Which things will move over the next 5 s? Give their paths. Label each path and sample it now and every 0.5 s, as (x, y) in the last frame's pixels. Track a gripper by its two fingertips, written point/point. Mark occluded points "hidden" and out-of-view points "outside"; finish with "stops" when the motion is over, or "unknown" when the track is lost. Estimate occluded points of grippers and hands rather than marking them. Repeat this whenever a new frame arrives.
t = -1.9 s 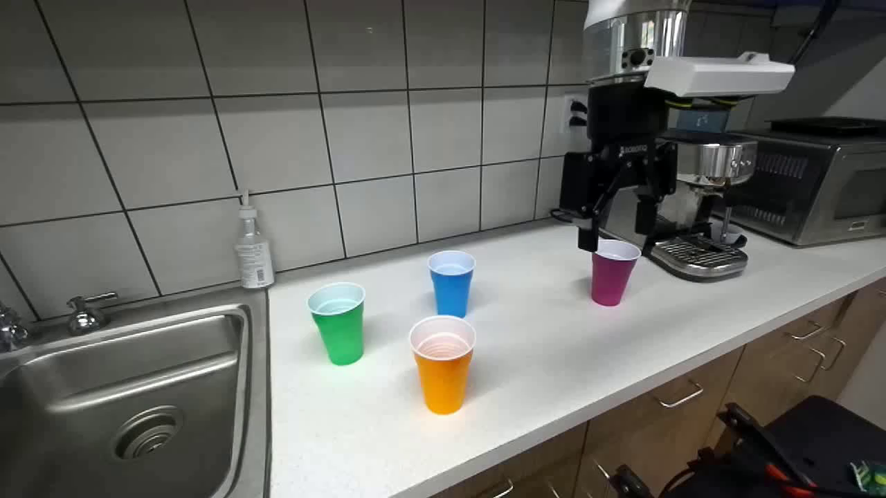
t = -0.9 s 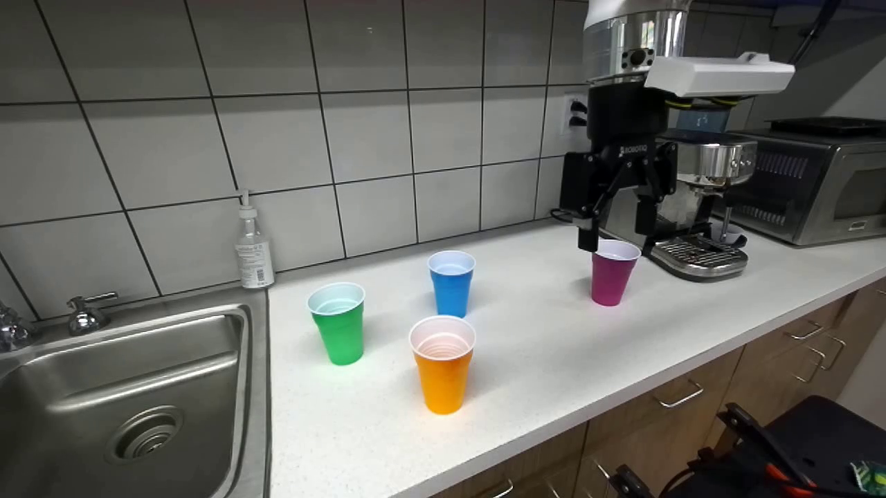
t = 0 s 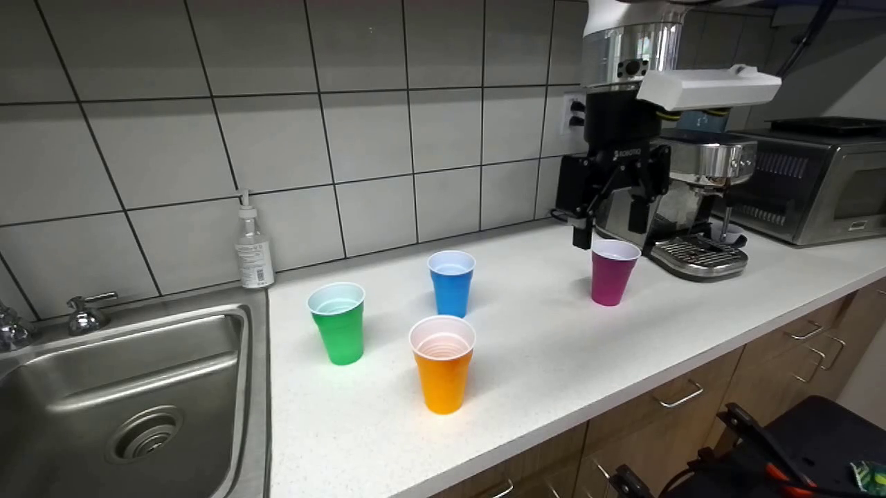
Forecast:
gripper: (633, 231)/(586, 246) (619, 242)/(574, 257) (593, 250)/(550, 266) (564, 260)/(521, 277) (537, 268)/(493, 286) (512, 284)/(467, 303) (497, 305)/(450, 324) (498, 318)/(452, 338) (497, 322)/(453, 341) (482, 328)/(461, 337) (471, 330)/(468, 331)

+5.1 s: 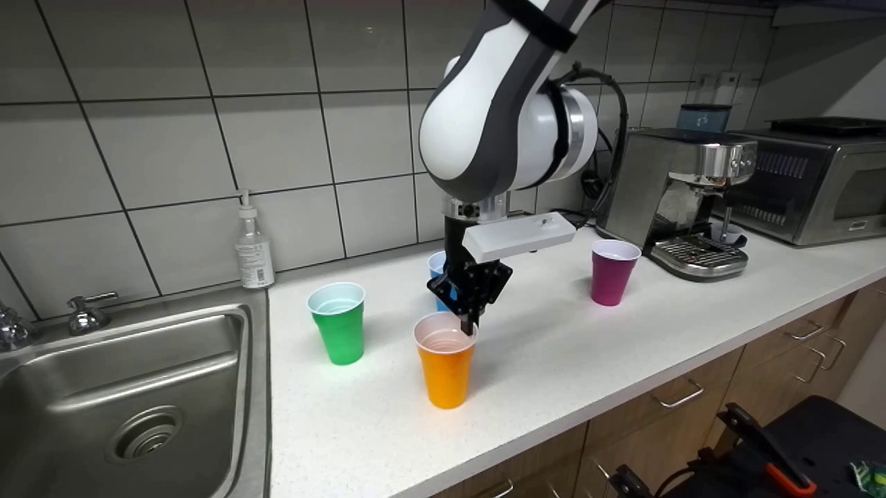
orange plastic cup: (446, 358) (439, 343) (421, 295) (429, 257) (438, 236) (446, 224) (448, 225) (448, 229) (449, 239) (450, 247) (449, 252)
gripper: (471, 330)/(468, 331) (463, 316)/(461, 317) (449, 272)/(446, 272) (456, 232)/(453, 232) (464, 214)/(461, 214) (473, 206)/(471, 206) (473, 205)/(471, 205) (473, 213)/(470, 213) (473, 224)/(470, 224) (473, 232)/(470, 232) (472, 235)/(469, 235)

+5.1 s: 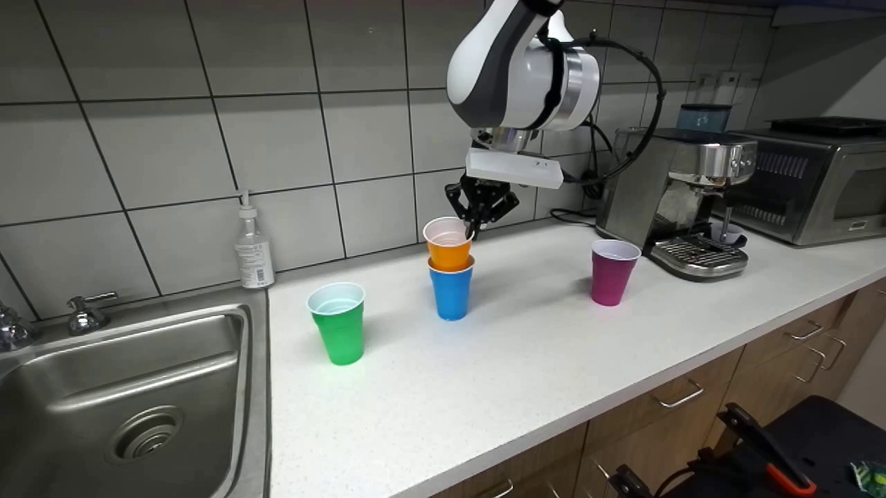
orange plastic cup: (448, 253) (450, 258) (450, 273) (450, 281) stops
gripper: (472, 238)/(469, 238) (473, 245)/(470, 245) (480, 247)/(464, 246) (494, 243)/(453, 240) (495, 241)/(452, 239) (496, 242)/(451, 239) (494, 242)/(449, 239) (494, 251)/(450, 249) (493, 257)/(450, 256) (491, 262)/(448, 261) (485, 264)/(450, 263)

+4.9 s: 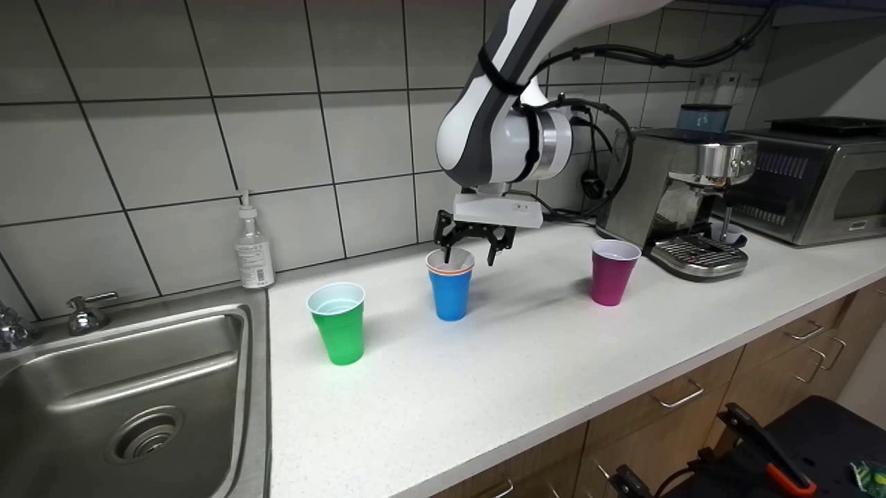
orange plastic cup: (450, 281) (450, 281) (447, 278) (447, 276) (437, 259) (430, 242) (421, 231) (411, 225) (396, 223) (380, 224) (364, 225)
blue plastic cup: (451, 285) (451, 285) (447, 282) (447, 280) (437, 264) (429, 247) (419, 237) (409, 231) (395, 231) (379, 232) (363, 233)
gripper: (488, 263)/(448, 262) (475, 266)/(459, 266) (468, 266)/(466, 266) (468, 265)/(465, 265) (459, 249)/(457, 249) (452, 234)/(449, 234) (443, 219)/(440, 219) (434, 216)/(432, 216) (423, 210)/(420, 209) (404, 211)/(402, 211) (392, 215)/(389, 215)

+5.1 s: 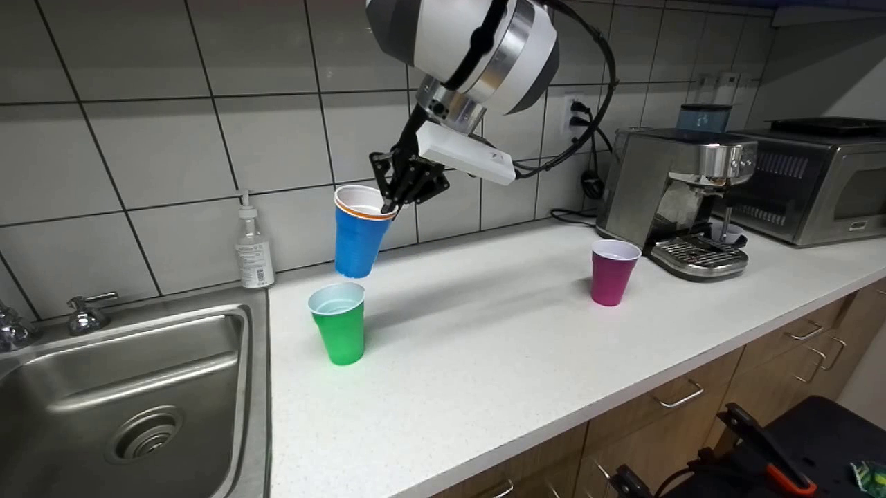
orange plastic cup: (360, 225) (353, 230) (346, 234) (339, 237) (341, 250) (341, 255) (342, 260) (343, 267) (345, 274) (343, 281) (342, 288)
blue plastic cup: (359, 234) (352, 238) (345, 242) (338, 246) (339, 257) (340, 263) (341, 268) (343, 274) (345, 280) (343, 288) (342, 295)
gripper: (388, 216)/(386, 216) (379, 222)/(376, 222) (375, 223)/(372, 223) (369, 226)/(366, 226) (370, 239)/(367, 239) (369, 244)/(366, 243) (369, 248)/(366, 248) (371, 254)/(368, 254) (371, 259)/(368, 259) (367, 266)/(365, 267) (365, 270)/(363, 271)

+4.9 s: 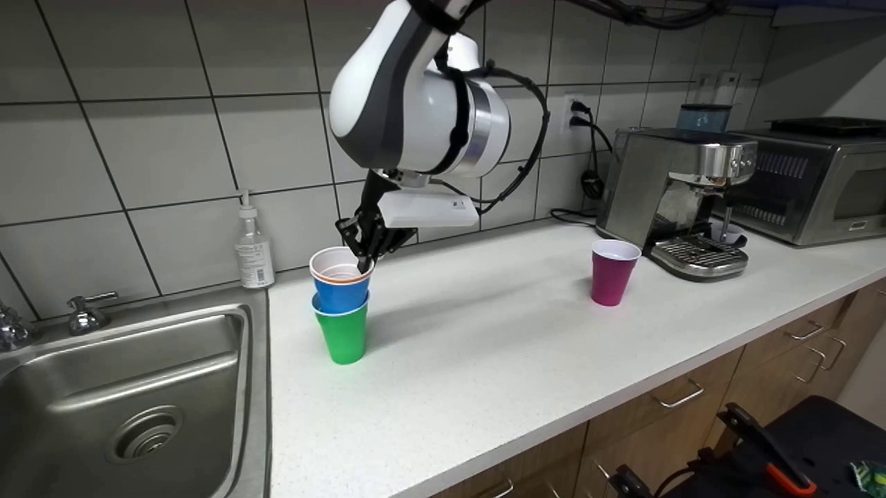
orange plastic cup: (342, 288) (343, 293) (338, 303) (334, 311) stops
blue plastic cup: (342, 295) (343, 299) (339, 309) (335, 317) stops
gripper: (365, 270)/(363, 270) (366, 273)/(363, 274) (374, 272)/(358, 275) (387, 265)/(345, 273) stops

